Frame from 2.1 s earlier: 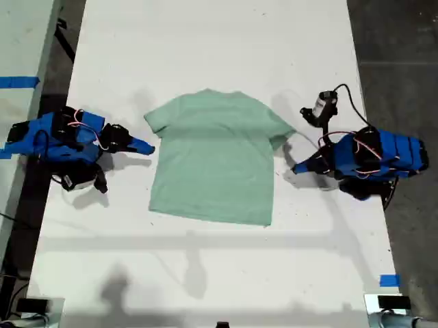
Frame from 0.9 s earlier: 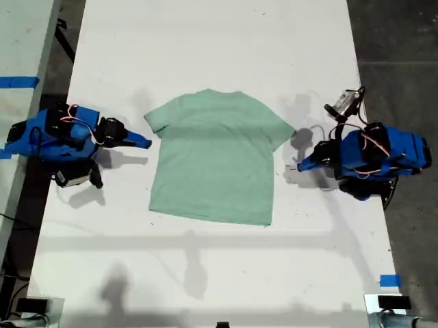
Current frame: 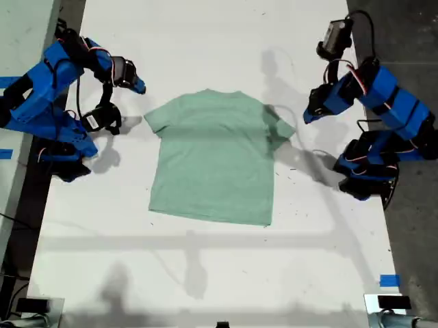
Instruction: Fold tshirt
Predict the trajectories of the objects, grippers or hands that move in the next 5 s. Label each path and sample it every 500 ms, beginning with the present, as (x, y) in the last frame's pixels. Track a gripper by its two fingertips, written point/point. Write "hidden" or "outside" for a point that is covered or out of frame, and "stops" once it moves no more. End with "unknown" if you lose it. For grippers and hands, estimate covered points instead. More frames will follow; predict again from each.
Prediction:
green t-shirt: (215, 156) (215, 156) (215, 156) (225, 154) (229, 152) (226, 153) (222, 155) (222, 155) (222, 155) (221, 154) (214, 149)
robot's left gripper: (140, 90)/(140, 90) (141, 90)/(143, 91) (142, 92)/(144, 92) (143, 94)/(146, 94) (144, 94)/(146, 95) (144, 95)/(147, 95) (145, 96)/(151, 96) (143, 97)/(149, 97) (156, 98)/(171, 98) (163, 113)/(176, 115) (165, 102)/(165, 102)
robot's right gripper: (310, 118)/(309, 118) (306, 115)/(288, 117) (299, 125)/(281, 128) (295, 123)/(293, 124) (300, 109)/(299, 109) (247, 113)/(246, 113) (247, 121)/(227, 127) (286, 113)/(271, 117) (295, 122)/(284, 124) (300, 125)/(290, 127) (306, 129)/(299, 131)

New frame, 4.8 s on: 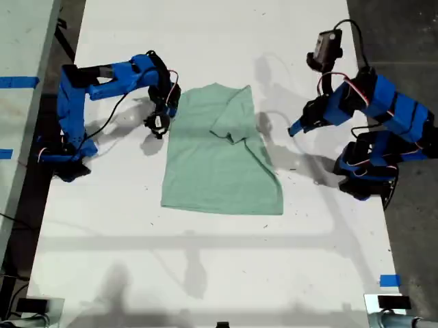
green t-shirt: (218, 152) (208, 145) (217, 150) stops
robot's left gripper: (168, 111)/(168, 111) (173, 93)/(174, 93) (216, 102)/(219, 102) (204, 105)/(221, 110) (163, 121)/(178, 124) (161, 141)/(177, 144) (160, 143)/(175, 146) (159, 144)/(174, 147) (159, 144)/(174, 147) (158, 146)/(173, 149) (176, 165)/(191, 171)
robot's right gripper: (305, 128)/(296, 130) (307, 131)/(300, 132) (307, 133)/(300, 134) (306, 136)/(293, 138) (304, 148)/(289, 152) (285, 168)/(271, 171) (275, 179)/(267, 181) (280, 174)/(280, 174) (243, 181)/(235, 185) (253, 173)/(235, 182) (269, 162)/(252, 169)

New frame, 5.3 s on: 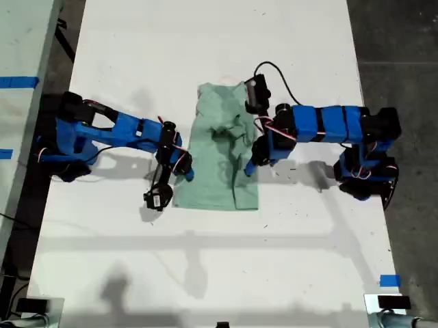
green t-shirt: (220, 150) (211, 151) (211, 151) (211, 151) (211, 151) (211, 151) (214, 158) (218, 166) (222, 165) (227, 153) (230, 145)
robot's left gripper: (179, 174)/(190, 179) (169, 166)/(170, 167) (190, 170)/(202, 175) (167, 151)/(181, 156) (157, 174)/(176, 181) (163, 197)/(180, 203) (158, 197)/(174, 202) (167, 198)/(167, 198) (178, 224)/(179, 225) (198, 150)/(199, 150) (197, 96)/(211, 97)
robot's right gripper: (271, 163)/(254, 170) (274, 164)/(257, 171) (273, 165)/(256, 172) (273, 162)/(257, 168) (254, 184)/(235, 190) (243, 200)/(224, 205) (241, 205)/(224, 209) (230, 211)/(228, 212) (249, 225)/(247, 225) (250, 153)/(249, 154) (274, 117)/(258, 119)

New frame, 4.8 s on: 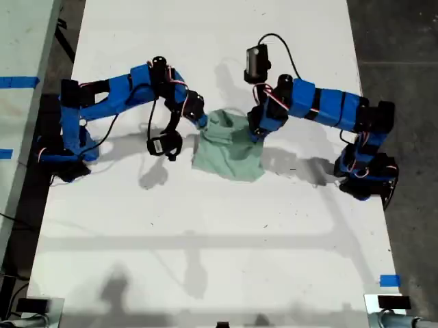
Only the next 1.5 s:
robot's left gripper: (201, 122)/(202, 122) (153, 26)/(170, 18) (152, 81)/(153, 81) (152, 147)/(152, 147)
robot's right gripper: (258, 137)/(257, 137) (328, 65)/(296, 55) (322, 120)/(312, 116) (306, 158)/(306, 158)

